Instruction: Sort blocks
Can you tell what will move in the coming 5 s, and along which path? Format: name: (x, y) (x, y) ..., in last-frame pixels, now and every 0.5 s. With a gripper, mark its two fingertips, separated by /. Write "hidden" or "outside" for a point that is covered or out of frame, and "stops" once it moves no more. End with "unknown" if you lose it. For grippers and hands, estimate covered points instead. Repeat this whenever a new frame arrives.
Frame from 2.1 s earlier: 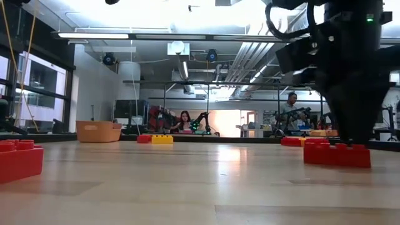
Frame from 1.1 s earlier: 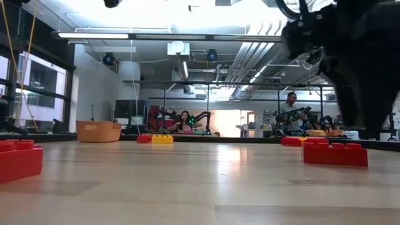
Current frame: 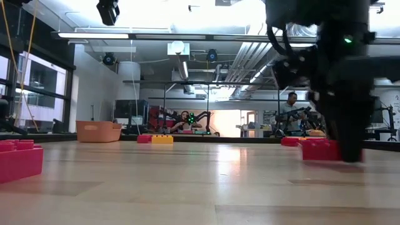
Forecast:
long red block: (332, 151) hidden hidden hidden hidden (139, 38) (94, 87) hidden hidden hidden hidden
robot's left gripper: outside outside outside outside outside outside (83, 96)/(85, 97) (1, 55)/(1, 50) outside outside outside
robot's right gripper: (331, 150)/(331, 149) outside outside outside outside outside outside outside outside outside outside

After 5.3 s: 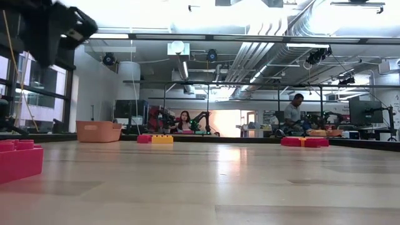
red block: (17, 154) (17, 154) (18, 154) (15, 107) hidden hidden hidden hidden hidden hidden hidden
robot's left gripper: (47, 68)/outside (50, 127)/outside (39, 159)/outside (21, 134)/outside outside outside outside (45, 126)/(70, 106) outside outside outside

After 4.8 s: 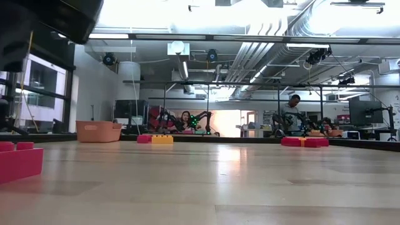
long red block: (19, 162) (18, 163) (25, 163) (64, 157) (63, 155) (61, 152) (61, 151) (61, 151) (60, 146) (40, 110) (6, 50)
robot's left gripper: outside (13, 124)/(13, 124) outside (92, 144)/(92, 144) (68, 135)/(68, 135) (82, 102)/(83, 102) (58, 118)/(77, 115) (61, 139)/(91, 135) (54, 162)/(81, 165) (53, 106)/(58, 106) outside

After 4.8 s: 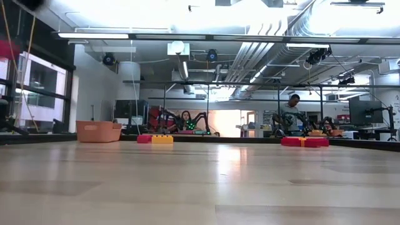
robot's left gripper: outside outside outside (108, 34)/outside (169, 20)/outside (172, 48)/(177, 26) (170, 60)/(179, 41) (171, 57)/(178, 38) (171, 57)/(178, 39) (171, 57)/(178, 40) (170, 59)/(178, 42)
robot's right gripper: outside outside outside (398, 63)/(396, 67) (295, 62)/(306, 64) (283, 113)/(293, 116) (290, 130)/(295, 131) (300, 129)/(300, 129) (300, 135)/(300, 135) (287, 137)/(287, 137) (290, 119)/(290, 119)

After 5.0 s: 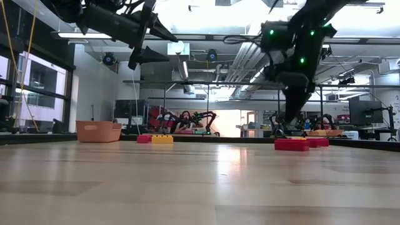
long red block: (292, 145) (292, 145) (292, 145) (280, 130) (228, 64) (209, 32) (208, 32) (208, 30) (187, 44) (136, 79) (86, 54)
robot's left gripper: (170, 59)/(178, 42) (171, 58)/(178, 41) (171, 59)/(178, 41) (171, 54)/(178, 39) (183, 25)/(183, 27) (203, 22)/(200, 37) (209, 27)/(203, 41) (211, 24)/(207, 31) (208, 31)/(206, 34) (139, 78)/(138, 78) (40, 44)/(39, 37)
robot's right gripper: (290, 119)/(290, 119) (289, 126)/(294, 127) (299, 147)/(305, 147) (305, 146)/(306, 146) (225, 57)/(225, 57) (217, 46)/(217, 46) (215, 40)/(215, 40) (215, 41)/(215, 41) (212, 31)/(212, 38) (204, 31)/(207, 42) (201, 21)/(202, 36)

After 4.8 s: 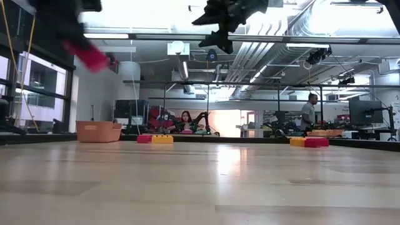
red block: (144, 139) (144, 139) (144, 139) (144, 139) (144, 139) (144, 139) (144, 139) (144, 139) (144, 139) (144, 139) (153, 97)
robot's left gripper: (93, 57)/(92, 53) outside outside outside (133, 79)/(144, 74) (141, 117)/(155, 116) (144, 121)/(158, 121) (139, 127)/(153, 127) (137, 139)/(152, 140) (138, 141)/(149, 142) (153, 111)/(159, 111)
robot's right gripper: (196, 31)/(199, 43) (216, 10)/(211, 28) outside/(221, 9) outside outside (218, 5)/(222, 15) (227, 19)/(231, 27) stops

